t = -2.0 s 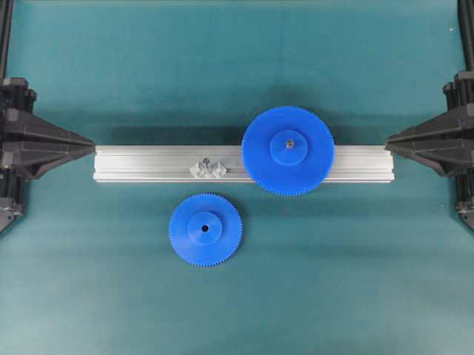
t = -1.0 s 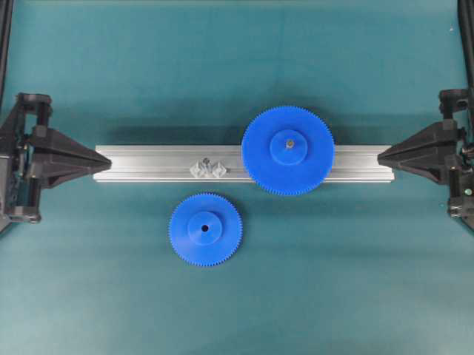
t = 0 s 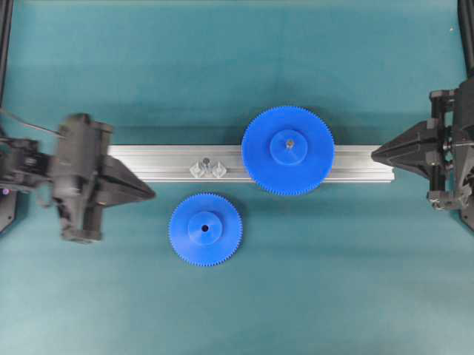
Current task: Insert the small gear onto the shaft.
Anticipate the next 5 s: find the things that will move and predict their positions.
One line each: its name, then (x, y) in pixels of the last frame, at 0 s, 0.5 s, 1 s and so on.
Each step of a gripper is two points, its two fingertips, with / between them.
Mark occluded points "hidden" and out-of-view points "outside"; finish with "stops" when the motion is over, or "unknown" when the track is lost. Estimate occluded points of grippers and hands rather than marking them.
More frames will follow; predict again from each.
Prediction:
robot's left gripper: (150, 194)/(149, 198) (182, 209)/(182, 214) (195, 220)/(195, 224) (207, 224)/(207, 228) (209, 225)/(209, 229) (208, 225)/(208, 229) (210, 204)/(206, 252) (211, 204)/(207, 253) (210, 206)/(206, 254) stops

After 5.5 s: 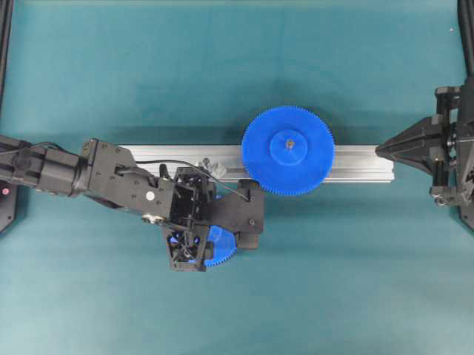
small blue gear: (205, 229) (205, 229) (199, 229) (203, 228) (204, 224) (201, 209) (200, 190) (203, 173) (205, 165) (206, 160) (208, 154)
robot's left gripper: (205, 212)/(203, 248) (205, 212)/(203, 248) (204, 211)/(201, 247) (210, 208)/(207, 246) (209, 204)/(206, 244) (205, 187)/(203, 228) (201, 169)/(201, 209) (210, 151)/(209, 192) (210, 140)/(209, 180) (210, 133)/(209, 172) (211, 134)/(211, 173)

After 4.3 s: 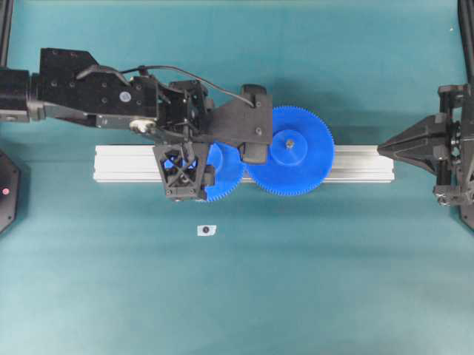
small blue gear: (205, 163) (208, 155) (207, 154) (207, 153) (207, 154) (207, 162) (205, 162) (206, 163) stops
robot's left gripper: (210, 138)/(209, 178) (211, 131)/(210, 171) (209, 137)/(208, 175) (209, 127)/(208, 165) (208, 132)/(209, 170) (209, 143)/(210, 181) (197, 142)/(198, 180) (206, 141)/(205, 179) (203, 142)/(202, 179) (203, 134)/(202, 179) (207, 130)/(206, 176)

